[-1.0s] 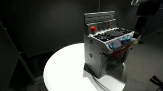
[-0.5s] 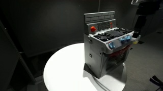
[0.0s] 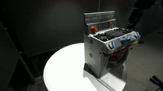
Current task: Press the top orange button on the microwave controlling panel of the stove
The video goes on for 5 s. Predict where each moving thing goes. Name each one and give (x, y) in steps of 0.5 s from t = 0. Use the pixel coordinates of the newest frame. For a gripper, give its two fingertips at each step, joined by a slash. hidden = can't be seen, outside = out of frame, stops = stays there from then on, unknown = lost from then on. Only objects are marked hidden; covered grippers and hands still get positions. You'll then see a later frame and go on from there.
black two-finger robot gripper: (128, 30)/(132, 29) (119, 25)/(125, 24) (115, 25)/(123, 23) (113, 24)/(122, 23) (113, 24)/(122, 23) (112, 24)/(121, 23) (112, 24)/(121, 23) (111, 24)/(121, 23) (113, 24)/(122, 22) (121, 24)/(129, 23) (132, 25)/(140, 24)

